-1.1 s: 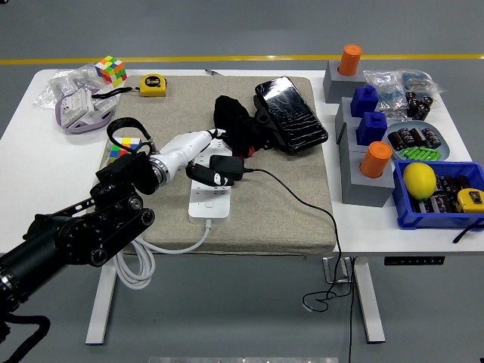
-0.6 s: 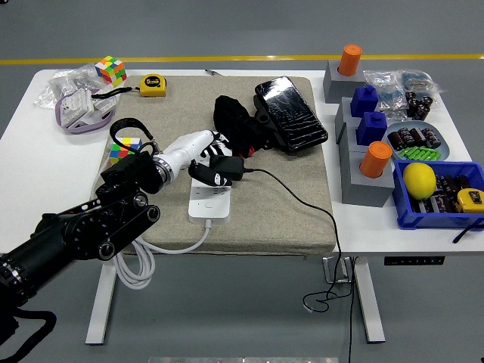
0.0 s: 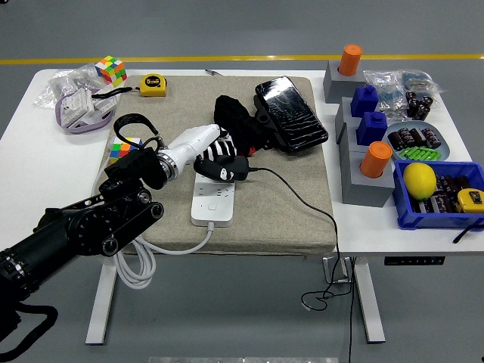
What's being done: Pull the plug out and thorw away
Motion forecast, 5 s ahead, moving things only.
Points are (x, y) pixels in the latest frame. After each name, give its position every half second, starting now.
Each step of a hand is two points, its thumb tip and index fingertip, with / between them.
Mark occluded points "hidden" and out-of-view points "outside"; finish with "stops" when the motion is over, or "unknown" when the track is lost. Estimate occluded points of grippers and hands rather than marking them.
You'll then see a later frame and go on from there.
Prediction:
black power adapter plug: (231, 167) (236, 163) (242, 161) (280, 182) (285, 195) (295, 200) stops
white and black robot hand: (241, 177)/(235, 152) (247, 173)/(240, 147) (250, 171)/(245, 145) (288, 193)/(286, 164) (287, 204)/(294, 170) (272, 206)/(288, 151) (242, 221)/(257, 172) (211, 224)/(226, 195) (201, 227)/(216, 203) (197, 226)/(212, 202) (201, 209)/(214, 180)

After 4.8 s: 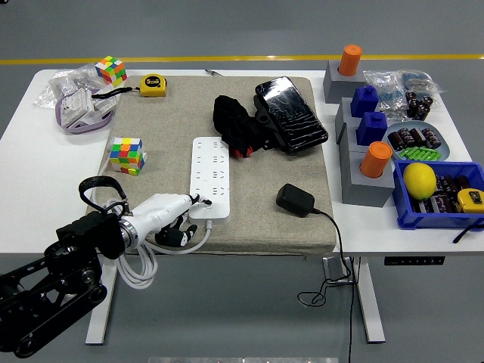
white and black robot hand: (197, 226)/(211, 203) (208, 182)/(218, 145) (194, 177)/(194, 131) (185, 174)/(178, 123) (185, 173)/(177, 122) (183, 172)/(175, 121) stops

